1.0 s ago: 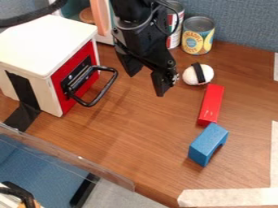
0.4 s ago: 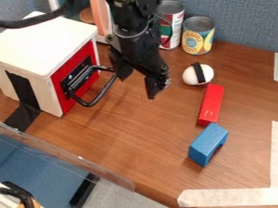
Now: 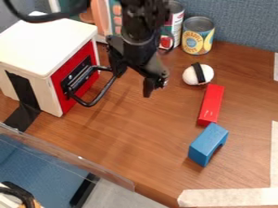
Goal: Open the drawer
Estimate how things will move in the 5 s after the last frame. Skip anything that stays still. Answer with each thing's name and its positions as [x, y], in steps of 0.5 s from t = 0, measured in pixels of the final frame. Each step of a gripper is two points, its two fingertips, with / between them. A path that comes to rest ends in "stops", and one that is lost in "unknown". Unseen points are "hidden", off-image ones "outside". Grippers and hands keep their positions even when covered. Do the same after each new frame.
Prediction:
wooden drawer with red front and black handle: [50, 69] [50, 69] [50, 69] [50, 69] [50, 69] [50, 69] [54, 70] [64, 72] [71, 74] [82, 78] [91, 81]
black robot gripper: [118, 77]/[146, 97] [99, 84]/[125, 101] [98, 80]/[124, 99] [101, 81]/[127, 99] [101, 84]/[124, 99] [100, 88]/[114, 97] [108, 91]/[115, 96] [122, 93]/[130, 96] [131, 96]/[139, 98] [142, 102]/[150, 105] [152, 103]/[161, 105]

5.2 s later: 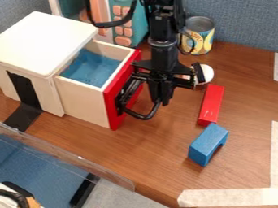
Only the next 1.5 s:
wooden drawer with red front and black handle: [94, 82] [98, 83] [101, 84] [104, 85]
black robot gripper: [156, 103]/[165, 105] [156, 101]/[172, 104] [156, 100]/[178, 103] [155, 98]/[185, 102]

